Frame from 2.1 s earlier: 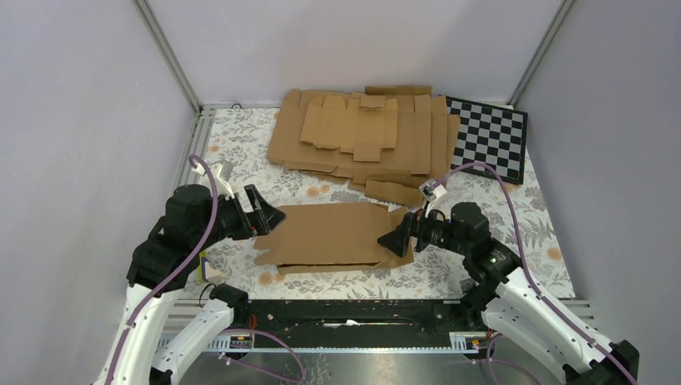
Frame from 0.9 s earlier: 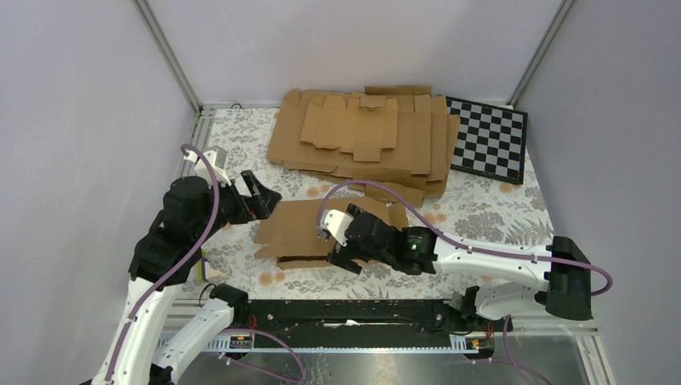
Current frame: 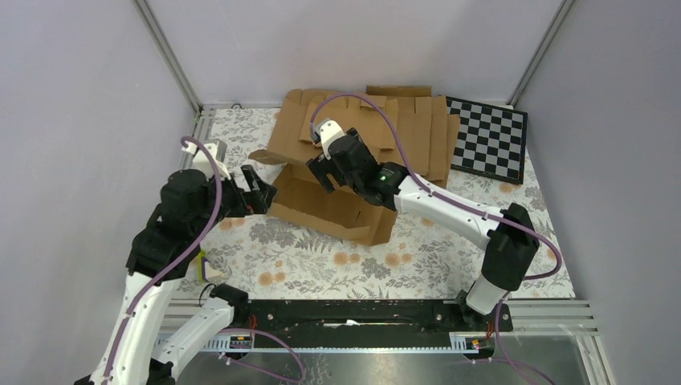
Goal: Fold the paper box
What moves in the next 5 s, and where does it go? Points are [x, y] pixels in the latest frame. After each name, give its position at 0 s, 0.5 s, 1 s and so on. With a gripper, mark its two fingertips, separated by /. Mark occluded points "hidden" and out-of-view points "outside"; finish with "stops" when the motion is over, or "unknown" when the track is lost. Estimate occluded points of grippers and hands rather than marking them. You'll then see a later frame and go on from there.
brown cardboard box: [329, 198] [330, 199] [331, 200] [335, 196] [338, 192] [342, 188] [340, 181] [334, 185] stops
robot's left gripper: [245, 189]/[276, 187] [254, 195]/[282, 192] [254, 198]/[278, 192] [273, 210]/[279, 208] [278, 221]/[285, 220] [272, 207]/[287, 205] [278, 213]/[280, 213] [273, 212]/[273, 212] [272, 219]/[273, 219] [277, 223]/[278, 223] [278, 223]/[279, 223]
robot's right gripper: [326, 173]/[352, 153] [328, 170]/[353, 150] [328, 172]/[354, 151] [339, 156]/[366, 137] [350, 143]/[379, 130] [353, 141]/[381, 130] [367, 147]/[398, 142] [396, 193]/[426, 193] [386, 206]/[414, 210] [391, 180]/[417, 189] [385, 179]/[406, 186]

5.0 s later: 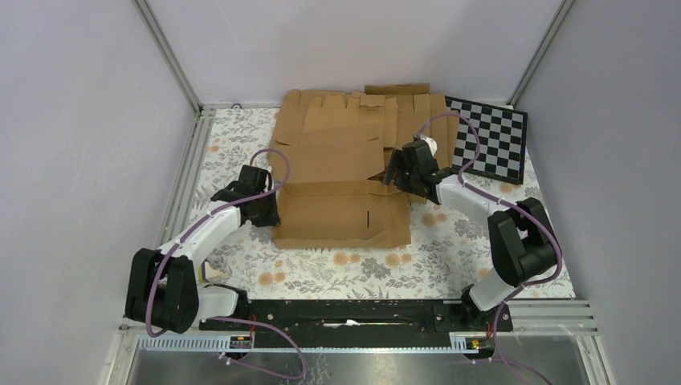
robot's left gripper: [278, 223]/[279, 223] [279, 222]/[280, 222] [280, 222]/[281, 222] [281, 223]/[282, 223] [281, 222]/[281, 222] [281, 221]/[282, 221] [284, 222]/[286, 222] [279, 223]/[293, 222] [278, 208]/[291, 207] [287, 210]/[287, 210] [279, 210]/[287, 210]
robot's right gripper: [385, 179]/[407, 186] [372, 193]/[388, 196] [364, 192]/[382, 195] [362, 193]/[387, 195] [380, 216]/[404, 218] [368, 228]/[386, 239] [351, 223]/[369, 234] [362, 231]/[385, 235] [396, 213]/[424, 215] [394, 227]/[409, 229] [401, 227]/[401, 227]

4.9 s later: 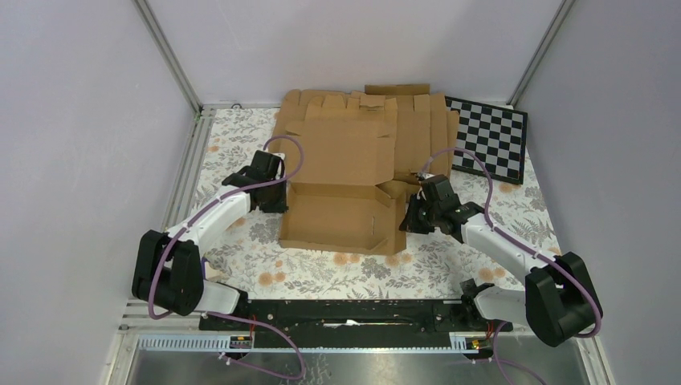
robot's right gripper: [401, 228]/[401, 228] [399, 225]/[399, 225] [389, 217]/[390, 217] [370, 215]/[380, 218] [359, 222]/[370, 224] [357, 224]/[366, 224] [368, 227]/[376, 224] [361, 220]/[377, 215] [372, 214]/[401, 207] [406, 208]/[431, 217] [416, 216]/[437, 229]

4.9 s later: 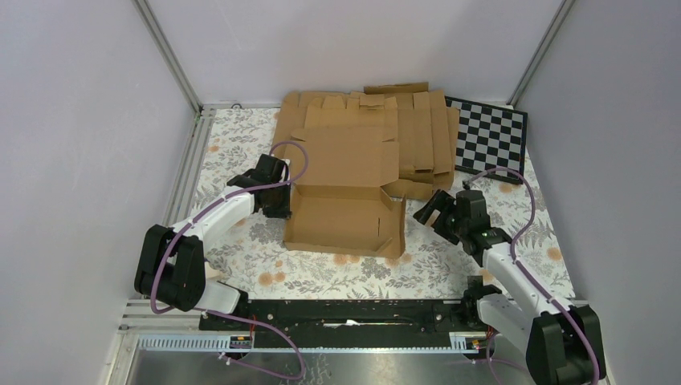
robot's left gripper: [288, 216]/[289, 216] [288, 216]/[289, 216] [288, 216]/[288, 216] [288, 216]/[288, 216] [288, 216]/[288, 216] [289, 216]/[289, 216] [290, 216]/[291, 216] [293, 216]/[293, 216] [291, 216]/[291, 216] [293, 214]/[293, 214] [272, 205]/[297, 202]
robot's right gripper: [415, 215]/[436, 228] [398, 219]/[413, 230] [388, 212]/[396, 222] [386, 213]/[392, 221] [370, 217]/[378, 222] [367, 222]/[383, 222] [380, 218]/[385, 217] [385, 216]/[390, 216] [381, 215]/[395, 213] [386, 208]/[387, 208] [393, 225]/[395, 225]

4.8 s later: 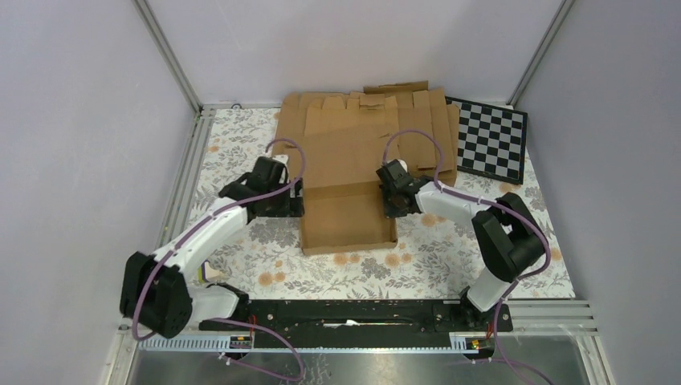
brown cardboard box: [344, 190] [345, 208] [342, 212] [339, 201] [340, 195] stops
robot's left gripper: [278, 211]/[302, 211] [274, 198]/[295, 188] [287, 192]/[287, 192] [292, 179]/[292, 179] [291, 181]/[291, 181] [294, 182]/[294, 182] [292, 183]/[292, 183] [290, 185]/[297, 184] [281, 172]/[292, 170] [281, 166]/[287, 164] [284, 155]/[284, 155]
robot's right gripper: [390, 214]/[391, 214] [394, 236]/[395, 235] [391, 237]/[393, 236] [373, 223]/[394, 220] [387, 193]/[416, 192] [390, 161]/[416, 165] [381, 145]/[397, 146] [385, 144]/[385, 144] stops

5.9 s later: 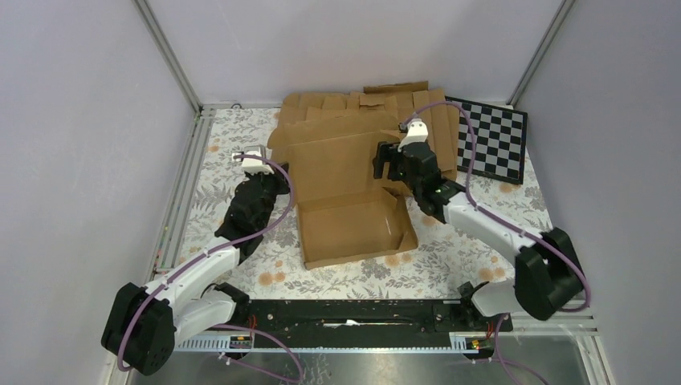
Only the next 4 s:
robot's right gripper: [374, 160]/[401, 157] [397, 205]/[420, 203] [405, 216]/[407, 216] [390, 213]/[390, 213] [374, 219]/[376, 218] [375, 232]/[387, 226] [384, 229]/[395, 225] [395, 223]/[397, 223] [388, 216]/[396, 213]

